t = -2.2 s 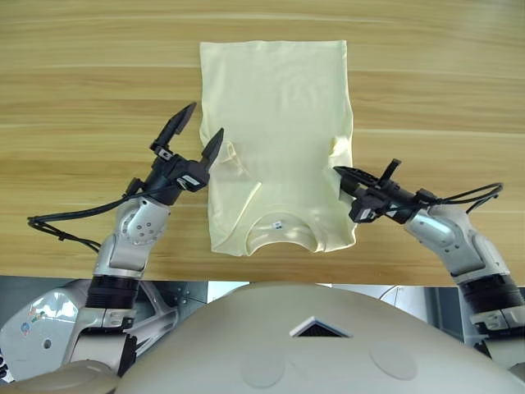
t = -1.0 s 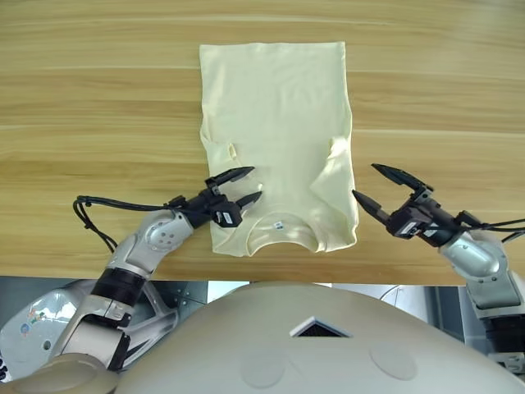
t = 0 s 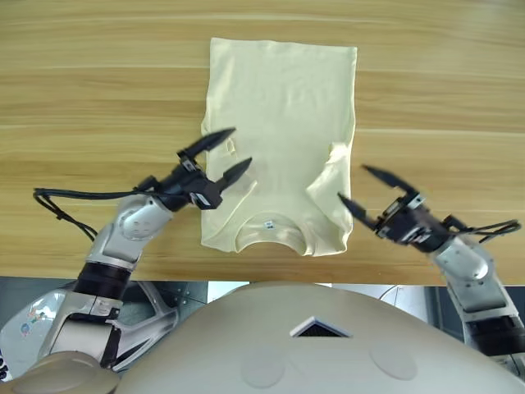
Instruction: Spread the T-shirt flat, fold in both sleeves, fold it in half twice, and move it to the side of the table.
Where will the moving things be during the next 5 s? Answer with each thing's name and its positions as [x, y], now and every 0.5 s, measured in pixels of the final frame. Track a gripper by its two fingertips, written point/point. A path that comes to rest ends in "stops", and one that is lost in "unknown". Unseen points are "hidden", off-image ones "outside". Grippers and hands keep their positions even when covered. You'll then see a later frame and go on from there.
pale yellow T-shirt: [280, 145] [280, 146] [281, 146] [282, 147] [283, 149] [283, 148] [284, 147] [288, 146] [291, 150] [288, 135] [287, 112]
left gripper: [235, 128]/[252, 158] [229, 156]/[238, 185] [223, 184]/[224, 212] [220, 211]/[215, 235] [225, 231]/[221, 238] [227, 231]/[223, 235] [227, 227]/[224, 231] [224, 221]/[222, 224] [232, 231]/[229, 234] [221, 171]/[220, 177] [210, 98]/[213, 107]
right gripper: [362, 165]/[337, 193] [369, 177]/[349, 203] [375, 189]/[360, 213] [377, 202]/[366, 224] [360, 216]/[354, 239] [353, 219]/[350, 243] [347, 218]/[348, 237] [362, 221]/[364, 231] [366, 223]/[368, 230] [369, 182]/[369, 189] [369, 116]/[366, 124]

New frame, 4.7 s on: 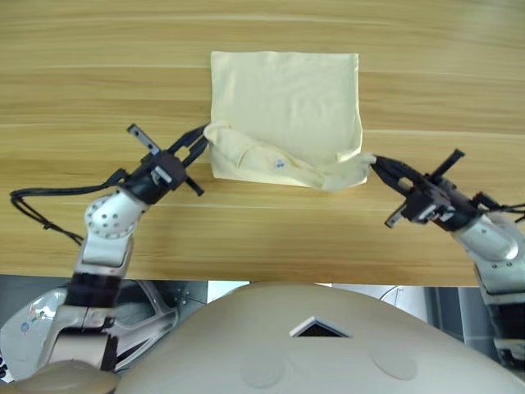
pale yellow T-shirt: [286, 120] [287, 107] [287, 96] [285, 95] [281, 103] [299, 137] [332, 167] [332, 167] [332, 167] [332, 167] [341, 165]
left gripper: [210, 124]/[212, 132] [210, 82]/[213, 90] [201, 42]/[209, 50] [153, 16]/[180, 20] [98, 0]/[141, 1] [107, 0]/[153, 2] [250, 47]/[274, 66] [300, 92]/[308, 121] [238, 106]/[257, 125] [241, 92]/[265, 114] [305, 108]/[317, 135]
right gripper: [372, 155]/[370, 163] [367, 90]/[364, 98] [359, 36]/[353, 46] [341, 23]/[327, 46] [295, 58]/[285, 85] [305, 114]/[296, 138] [444, 70]/[404, 94] [464, 48]/[418, 68] [448, 61]/[405, 81] [436, 69]/[395, 88] [428, 61]/[386, 83]

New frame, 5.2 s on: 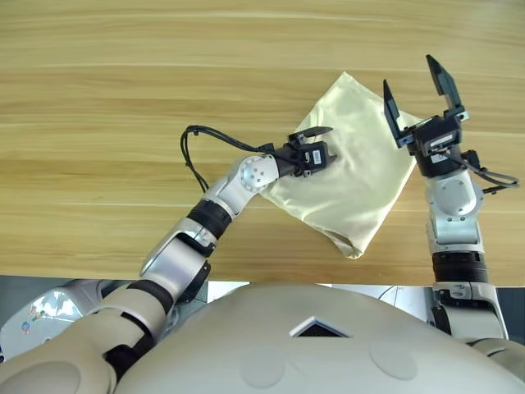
pale yellow T-shirt: [347, 164] [304, 189] [296, 182] [288, 175] [281, 167] [294, 162] [307, 156] [317, 151] stops
left gripper: [333, 129]/[337, 156] [272, 160]/[288, 181] [232, 123]/[254, 137] [191, 86]/[220, 92] [151, 48]/[185, 48] [169, 73]/[196, 81] [187, 97]/[206, 115] [208, 129]/[218, 154] [243, 181]/[237, 202] [266, 185]/[256, 203] [268, 194]/[261, 204]
right gripper: [427, 54]/[385, 79] [418, 79]/[378, 103] [406, 79]/[373, 104] [393, 80]/[368, 104] [381, 80]/[363, 104] [408, 81]/[381, 106] [435, 81]/[399, 107] [440, 104]/[404, 131] [372, 198]/[365, 221] [360, 202]/[358, 228] [351, 204]/[354, 229]

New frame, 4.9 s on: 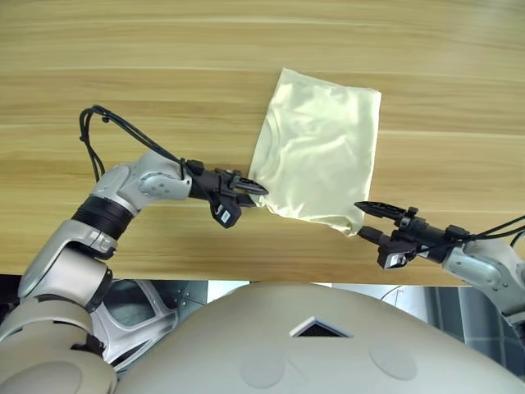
pale yellow T-shirt: [317, 152] [314, 151] [312, 161] [301, 178] [298, 156] [303, 137] [300, 115] [298, 110] [298, 110] [298, 110] [306, 105]
left gripper: [269, 193]/[261, 204] [268, 201]/[263, 206] [276, 216]/[269, 223] [259, 230]/[254, 237] [252, 157]/[255, 165] [253, 130]/[256, 138] [244, 101]/[252, 112] [198, 94]/[228, 107] [207, 75]/[254, 94] [211, 68]/[262, 84] [209, 78]/[258, 88]
right gripper: [354, 204]/[355, 231] [343, 206]/[349, 225] [350, 217]/[355, 228] [355, 220]/[363, 237] [344, 175]/[351, 192] [355, 109]/[355, 126] [348, 62]/[344, 81] [369, 30]/[343, 57] [378, 28]/[349, 57] [379, 12]/[346, 44] [375, 29]/[344, 59]

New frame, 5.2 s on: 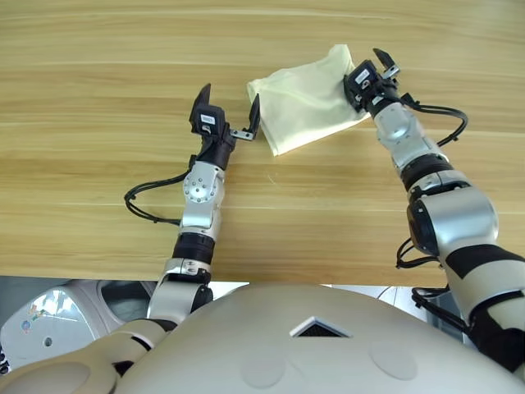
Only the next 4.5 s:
pale yellow T-shirt: [311, 101] [326, 163] [333, 162] [340, 162] [343, 162] [441, 157] [511, 176] [517, 205] stops
left gripper: [210, 83]/[258, 93] [176, 76]/[229, 81] [168, 81]/[221, 86] [159, 86]/[213, 91] [152, 83]/[207, 87] [145, 78]/[202, 82] [148, 64]/[203, 65] [164, 49]/[214, 48] [193, 64]/[238, 65] [193, 71]/[236, 71]
right gripper: [373, 48]/[345, 76] [386, 127]/[355, 150] [396, 112]/[364, 132] [407, 96]/[372, 113] [389, 98]/[354, 118] [450, 126]/[423, 140] [473, 85]/[441, 89] [407, 29]/[367, 32] [371, 55]/[334, 63] [374, 62]/[332, 70]

